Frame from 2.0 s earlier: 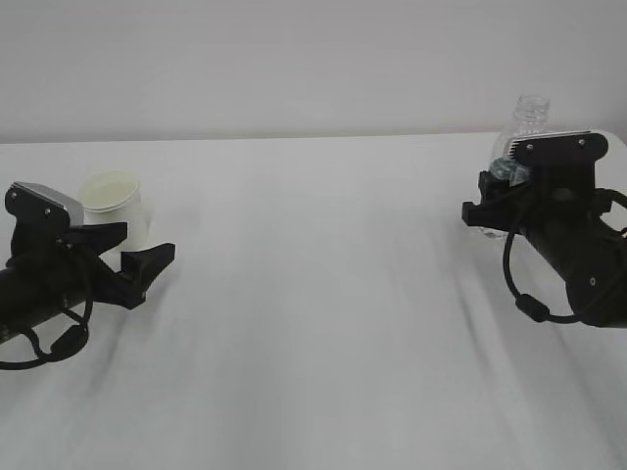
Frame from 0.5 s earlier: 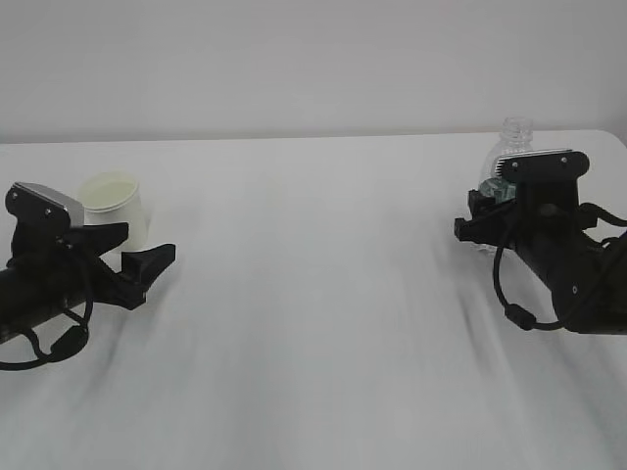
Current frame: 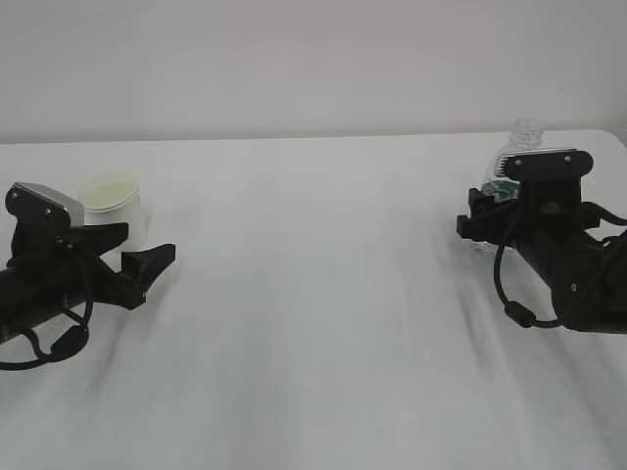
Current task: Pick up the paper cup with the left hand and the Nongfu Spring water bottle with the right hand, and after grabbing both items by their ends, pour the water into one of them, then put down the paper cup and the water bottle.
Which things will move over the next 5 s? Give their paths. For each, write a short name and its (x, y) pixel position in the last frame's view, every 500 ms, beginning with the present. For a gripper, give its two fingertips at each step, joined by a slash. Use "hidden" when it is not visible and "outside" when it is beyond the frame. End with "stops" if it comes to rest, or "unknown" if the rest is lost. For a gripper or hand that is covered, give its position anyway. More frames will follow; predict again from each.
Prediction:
robot's left gripper: (135, 233)/(172, 250) (134, 232)/(172, 249) (132, 225)/(170, 242) (130, 217)/(169, 234) (120, 214)/(161, 231) (73, 212)/(120, 227) (14, 191)/(70, 201) (1, 178)/(59, 188) outside/(54, 181) outside/(5, 123) outside
robot's right gripper: (476, 200)/(526, 194) (474, 208)/(523, 202) (479, 209)/(529, 204) (493, 210)/(547, 204) (505, 215)/(560, 209) (514, 224)/(572, 216) (536, 228)/(597, 222) (509, 229)/(567, 214) (486, 265)/(540, 246) (497, 251)/(553, 238) (510, 187)/(571, 174)

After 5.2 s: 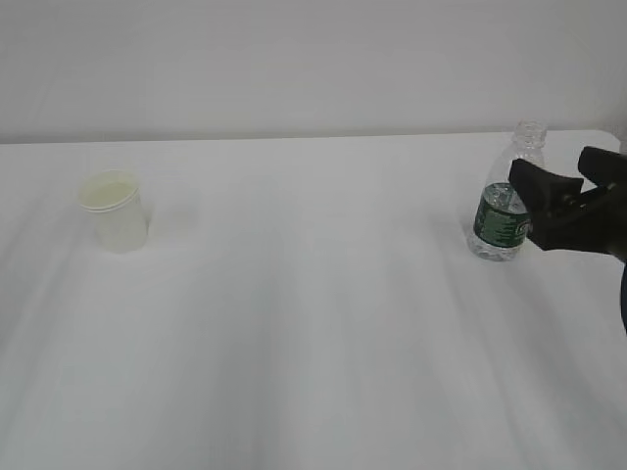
robot's right gripper: (516, 167)/(578, 153) (543, 125)/(609, 112) (590, 100)/outside outside outside outside outside outside stops

